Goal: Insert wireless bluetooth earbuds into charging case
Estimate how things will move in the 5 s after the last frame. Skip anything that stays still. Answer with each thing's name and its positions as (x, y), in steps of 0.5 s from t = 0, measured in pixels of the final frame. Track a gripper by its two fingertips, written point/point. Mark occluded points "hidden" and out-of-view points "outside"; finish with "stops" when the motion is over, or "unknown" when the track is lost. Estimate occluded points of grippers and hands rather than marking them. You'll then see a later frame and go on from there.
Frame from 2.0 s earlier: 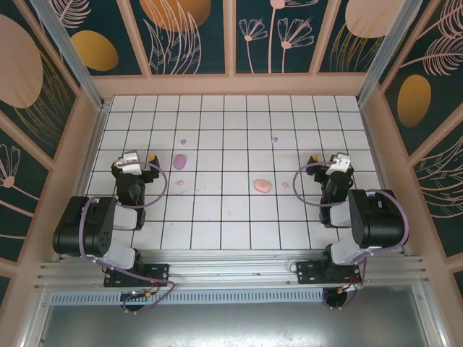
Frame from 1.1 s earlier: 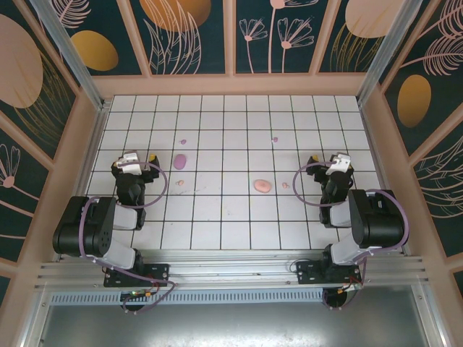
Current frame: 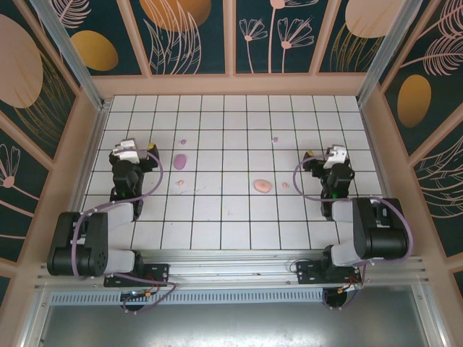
pink charging case: (263, 186) (263, 186) (263, 186) (263, 186) (263, 186) (259, 186) (249, 180) (235, 180) (229, 181) stops
robot's left gripper: (123, 147)/(149, 142) (135, 140)/(159, 134) (188, 157)/(210, 159) (192, 155)/(214, 158) (195, 155)/(216, 161) (198, 152)/(216, 164) (210, 167)/(220, 186) (217, 172)/(223, 193) (221, 172)/(225, 195) (225, 176)/(227, 198) (226, 178)/(227, 195)
robot's right gripper: (311, 152)/(336, 154) (259, 159)/(276, 146) (260, 187)/(274, 174) (258, 193)/(271, 181) (260, 196)/(267, 187) (260, 193)/(265, 187) (251, 189)/(255, 183) (238, 187)/(240, 181) (232, 188)/(233, 180) stops

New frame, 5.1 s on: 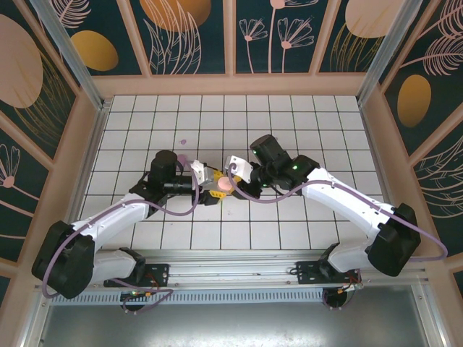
pink charging case: (226, 183) (226, 183) (224, 181) (222, 178) (219, 174) (210, 168) (198, 161) (186, 155) (180, 152) (177, 152) (175, 152)
robot's left gripper: (226, 179)/(227, 193) (225, 182)/(226, 189) (222, 179)/(223, 187) (220, 175)/(222, 183) (218, 175)/(220, 183) (209, 165)/(212, 172) (192, 155)/(197, 160) (180, 156)/(186, 161) (177, 156)/(182, 160) (174, 157)/(180, 161) (173, 157)/(179, 161)
robot's right gripper: (230, 191)/(232, 182) (230, 191)/(232, 183) (228, 187)/(229, 180) (228, 180)/(230, 173) (230, 166)/(233, 158) (231, 162)/(235, 153) (234, 152)/(239, 153) (198, 174)/(202, 176) (180, 178)/(185, 181) (179, 179)/(185, 182) (175, 180)/(183, 183)

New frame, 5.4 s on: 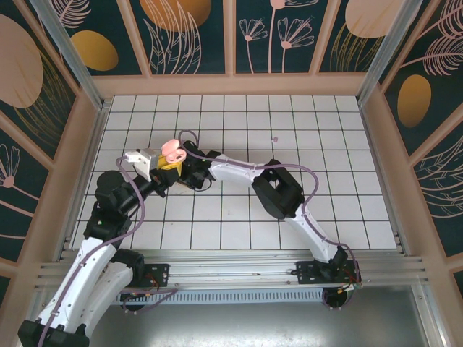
pink charging case: (174, 152) (174, 152) (185, 157) (195, 157) (212, 159) (219, 161) stops
pink earbud: (180, 183) hidden hidden hidden hidden hidden (232, 162) (228, 163) hidden hidden hidden
robot's left gripper: (172, 157)/(178, 161) (172, 158)/(179, 162) (183, 161)/(188, 166) (193, 160)/(198, 165) (214, 163)/(217, 169) (220, 167)/(223, 173) stops
robot's right gripper: (178, 181)/(183, 183) (183, 179)/(185, 180) (228, 171)/(229, 172) (244, 159)/(245, 159) (253, 157)/(254, 157) (254, 160)/(255, 160) (243, 158)/(244, 158) (228, 165)/(229, 165) (219, 164)/(220, 164) (222, 164)/(223, 163) (218, 166)/(220, 166)

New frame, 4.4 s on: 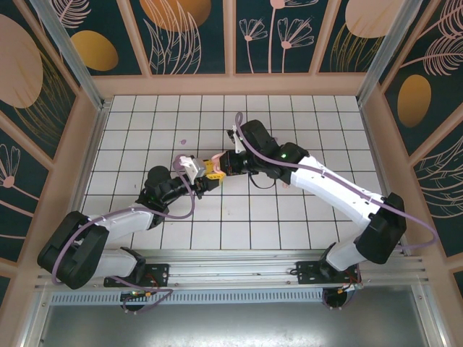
robot's right gripper: (220, 164)/(222, 163) (219, 166)/(220, 166) (219, 166)/(220, 165) (216, 166)/(220, 165) (215, 168)/(220, 166) (214, 168)/(220, 166) (220, 158)/(225, 156) (278, 161)/(284, 164) (297, 188)/(301, 191) (289, 184)/(293, 186) (283, 187)/(288, 187)

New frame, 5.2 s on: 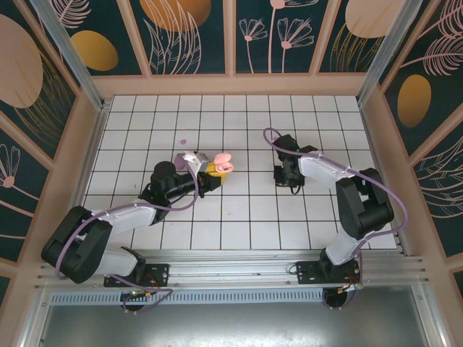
robot's right gripper: (281, 183)/(285, 183) (281, 184)/(286, 183) (281, 186)/(286, 185) (281, 185)/(286, 184) (281, 186)/(285, 185) (279, 182)/(283, 182) (269, 173)/(272, 172) (255, 175)/(257, 175) (248, 166)/(250, 165) (246, 157)/(248, 157) (238, 158)/(239, 158)

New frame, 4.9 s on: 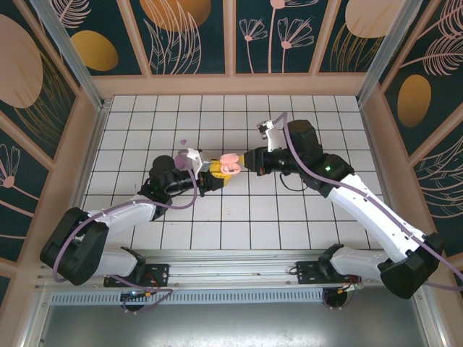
pink charging case: (230, 165) (230, 165) (230, 162) (231, 163) (231, 163) (230, 162) (230, 159) (233, 156) (233, 156) (231, 157) (231, 159)
pink earbud: (226, 169) (226, 169) (226, 166) (226, 167) (226, 167) (226, 166) (226, 163) (229, 160) (229, 160) (227, 161) hidden
robot's left gripper: (229, 167)/(231, 174) (229, 167)/(231, 174) (230, 165)/(232, 172) (230, 165)/(232, 172) (230, 165)/(231, 172) (229, 164)/(231, 171) (229, 162)/(231, 169) (233, 158)/(235, 165) (232, 158)/(235, 165) (229, 158)/(232, 165) (228, 157)/(231, 164)
robot's right gripper: (240, 157)/(242, 157) (233, 162)/(234, 162) (232, 161)/(233, 160) (233, 164)/(235, 163) (232, 165)/(236, 162) (229, 164)/(235, 159) (230, 161)/(236, 157) (232, 150)/(237, 146) (234, 135)/(237, 133) (229, 138)/(231, 137) (243, 150)/(249, 149)

